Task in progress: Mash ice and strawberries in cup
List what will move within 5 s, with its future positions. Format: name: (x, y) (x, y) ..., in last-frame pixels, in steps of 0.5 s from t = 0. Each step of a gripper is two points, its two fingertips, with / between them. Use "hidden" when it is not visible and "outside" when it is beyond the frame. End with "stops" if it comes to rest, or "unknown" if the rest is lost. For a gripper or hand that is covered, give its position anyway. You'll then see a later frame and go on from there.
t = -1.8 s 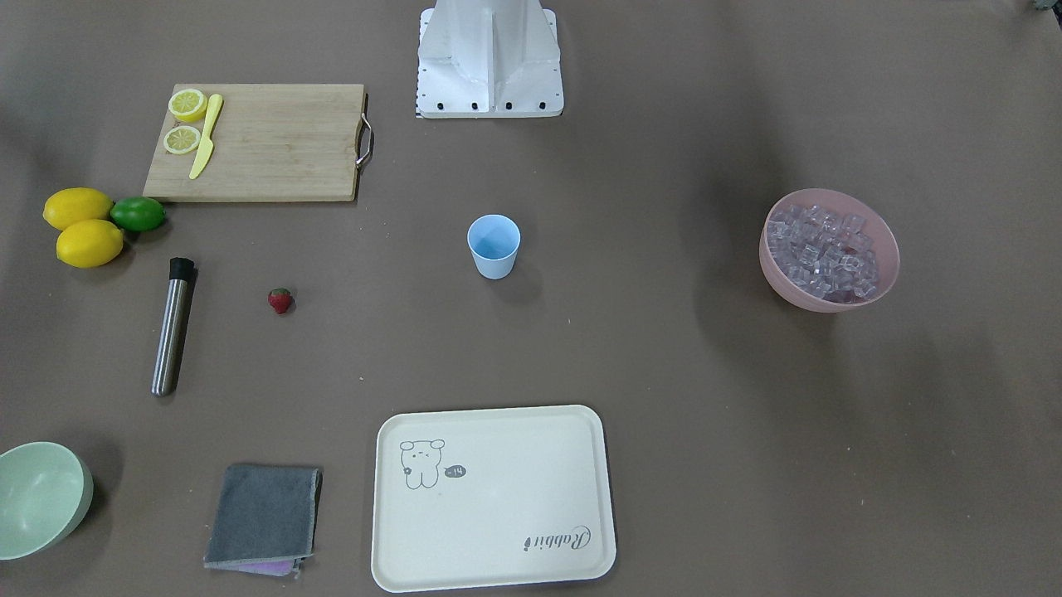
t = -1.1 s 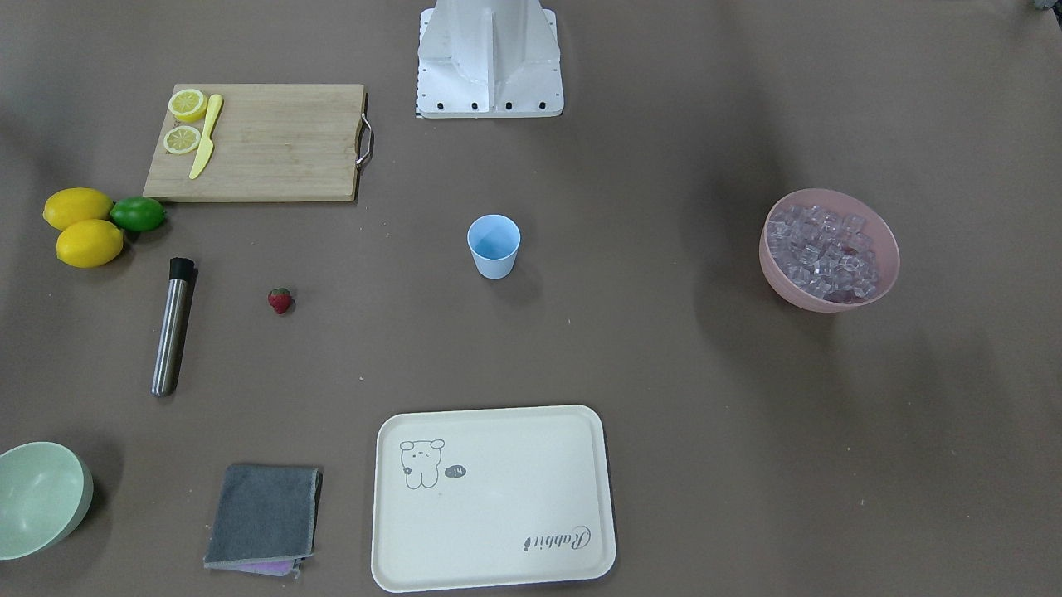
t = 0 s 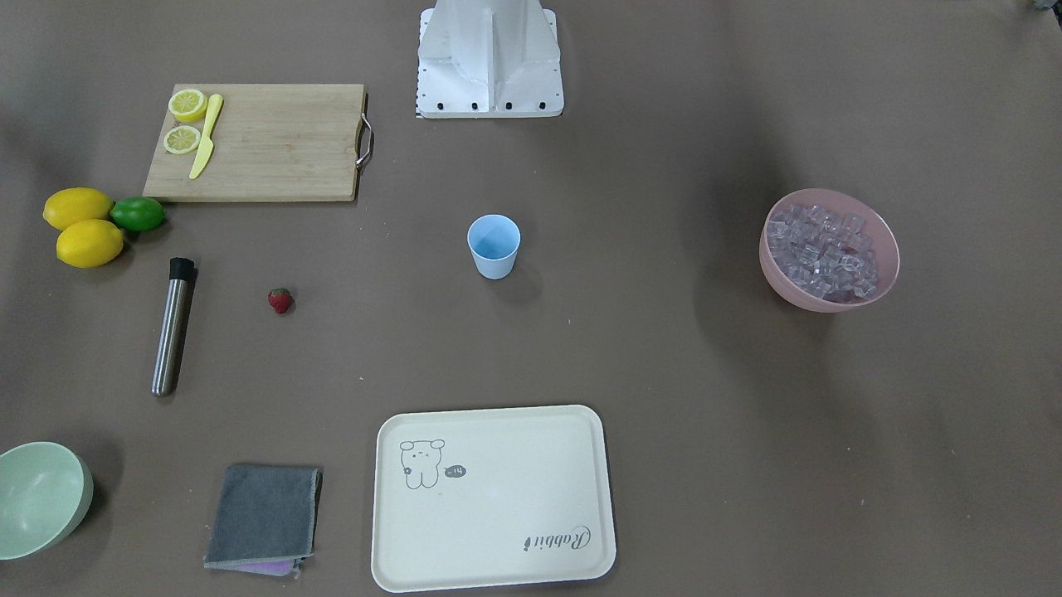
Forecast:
robot's left gripper: outside outside (1002, 262)/(938, 240) (908, 259)/(851, 228) (884, 253)/(833, 219) (875, 246)/(826, 213) (858, 241)/(811, 208) (844, 240)/(798, 209) (840, 241)/(796, 211) (816, 235)/(804, 226) (820, 239)/(807, 230)

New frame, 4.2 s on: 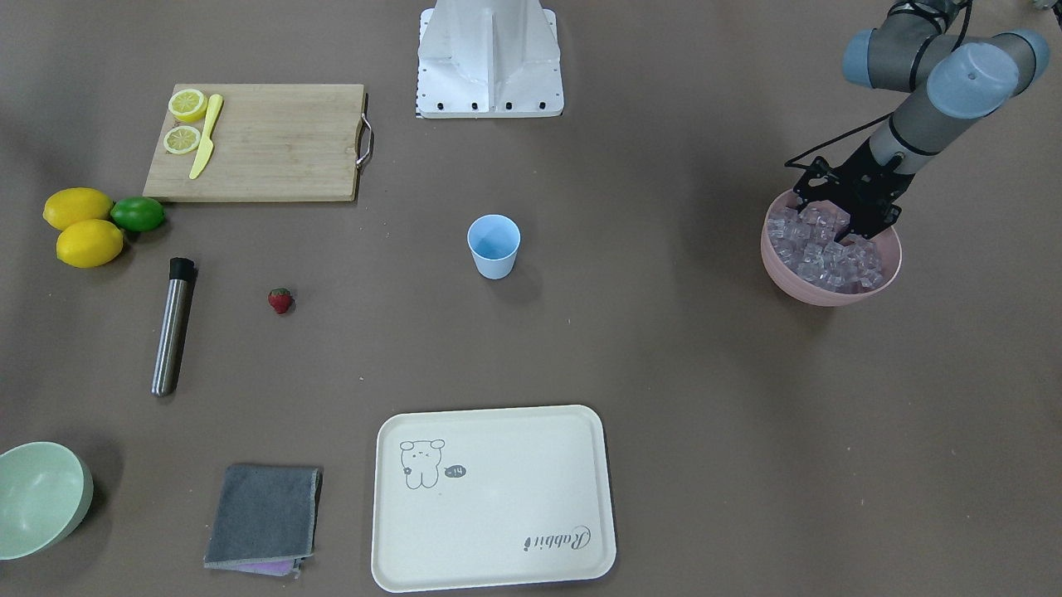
clear ice cube: (823, 226) (826, 229) (828, 232) (834, 245) (800, 255) (718, 254) (628, 250) (536, 235) (515, 226) stops
robot's left gripper: (828, 239)/(798, 218) (816, 236)/(804, 227) (827, 242)/(814, 233) (845, 254)/(831, 245) (815, 272)/(799, 264) (723, 270)/(707, 262) (604, 259)/(589, 253) (533, 245)/(517, 239) (512, 237)/(497, 231) stops

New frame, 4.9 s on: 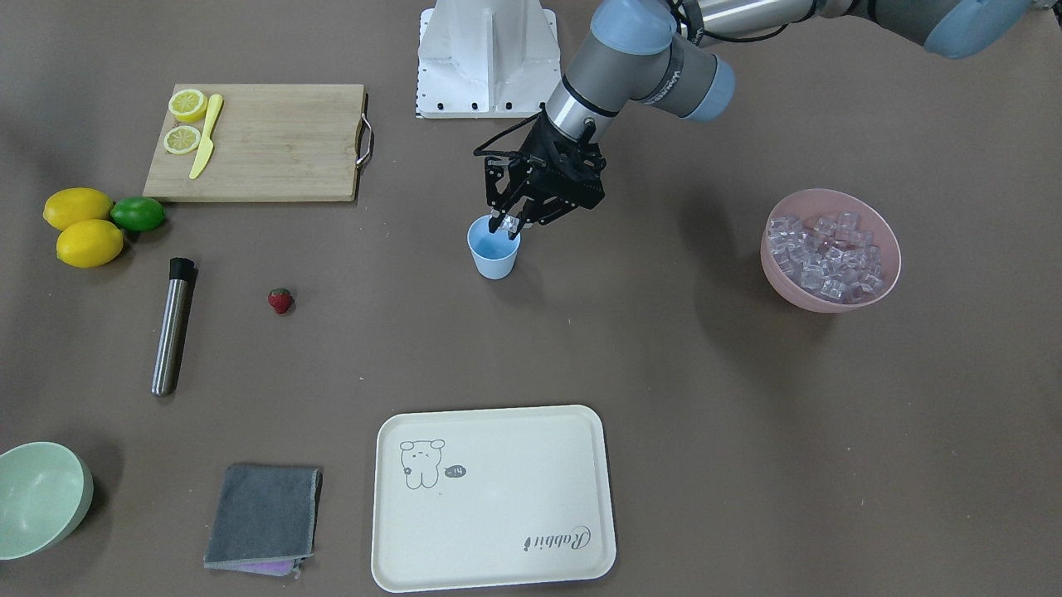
clear ice cube: (508, 224) (501, 235) (494, 246) (489, 254) stops
robot's left gripper: (507, 236)/(492, 231) (519, 237)/(480, 223) (526, 235)/(479, 218) (577, 228)/(523, 207) (675, 233)/(619, 211) (802, 240)/(745, 217) (862, 263)/(803, 242) (866, 285)/(807, 264) (860, 298)/(809, 279) (853, 297)/(810, 280) (852, 297)/(811, 281)

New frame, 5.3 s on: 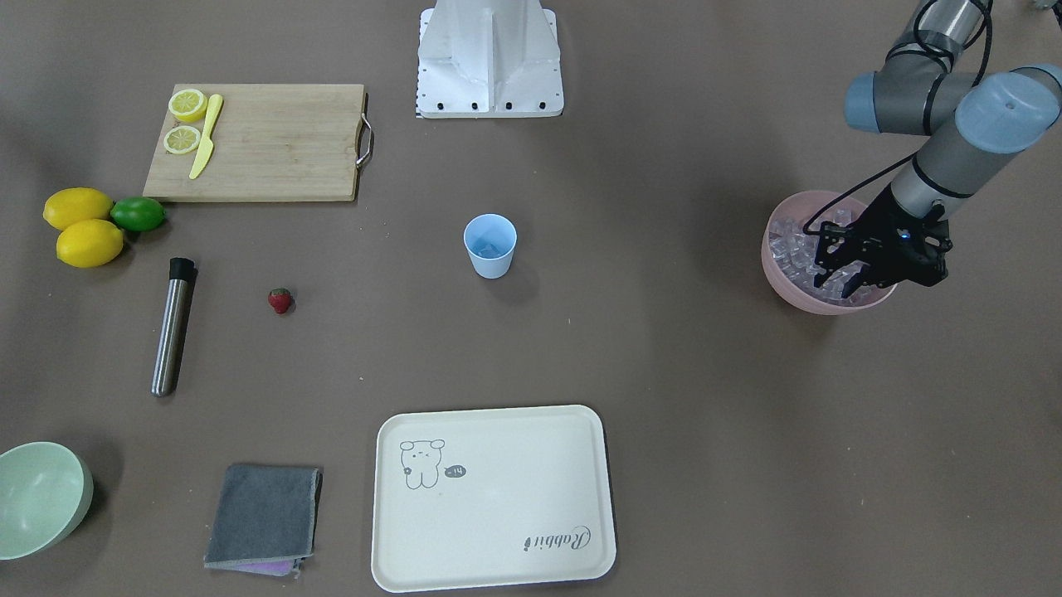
clear ice cube: (831, 289) (829, 285) (818, 281) (732, 271) (647, 259) (564, 240) (524, 243) (492, 250) stops
robot's left gripper: (846, 295)/(813, 283) (836, 291)/(817, 283) (828, 275)/(810, 266) (770, 269)/(752, 261) (650, 260)/(632, 253) (553, 238)/(535, 232) (502, 226)/(483, 221) (510, 224)/(471, 214) (563, 221)/(505, 206) (712, 234)/(647, 223) (953, 235)/(872, 223)
robot's right gripper: outside outside outside outside outside outside outside outside outside outside (67, 235)/outside

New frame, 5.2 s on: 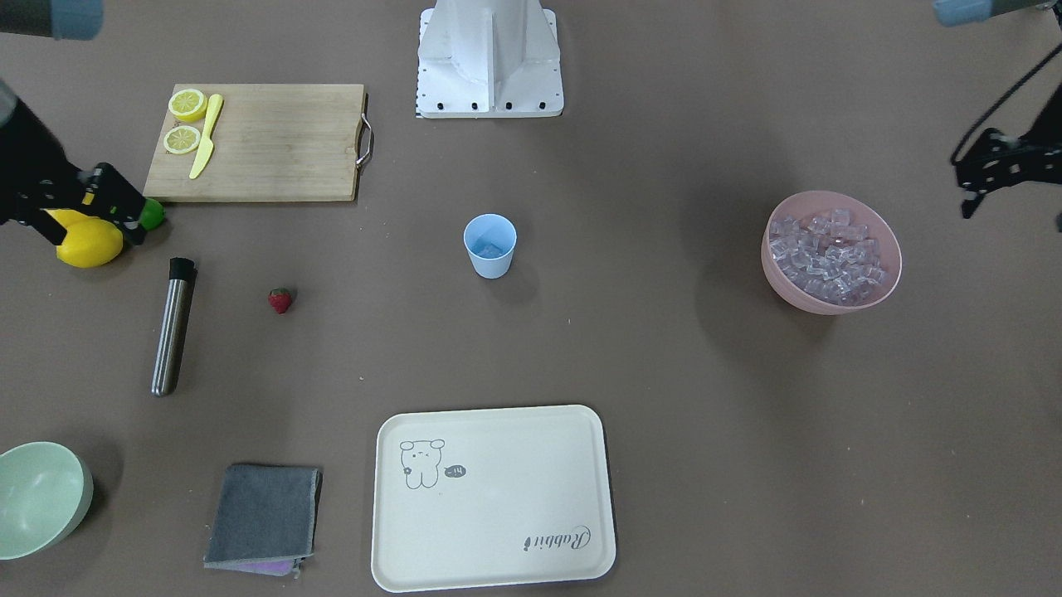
red strawberry: (280, 300) (280, 300) (280, 300) (280, 301) (279, 301) (284, 300) (340, 282) (396, 264) (443, 245) (474, 227) (492, 224)
robot's left gripper: (1056, 230)/(968, 216) outside outside outside outside outside outside outside outside stops
robot's right gripper: (131, 242)/(59, 242) (285, 238)/(219, 236) (329, 271)/(269, 274) (314, 289)/(255, 294) (309, 297)/(254, 300) (294, 301)/(274, 302) (324, 301)/(304, 303) (407, 271)/(387, 277) (469, 240)/(449, 245) (505, 217)/(484, 222) (512, 218)/(481, 224)

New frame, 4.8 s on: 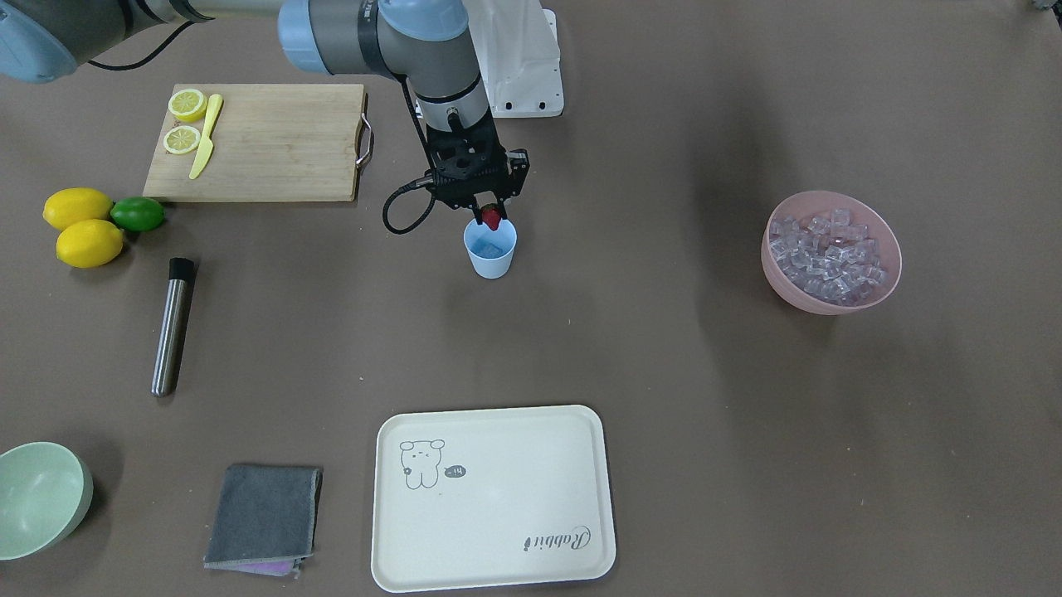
red strawberry: (491, 217) (492, 232) (493, 245) stops
robot's right gripper: (507, 217)/(487, 222) (519, 214)/(466, 225) (466, 244)/(401, 251) (321, 288)/(250, 296) (218, 314)/(144, 323) (177, 334)/(108, 341) (175, 336)/(112, 334) (209, 337)/(146, 337) (206, 338)/(148, 340) (191, 347)/(140, 347) (191, 352)/(144, 352)

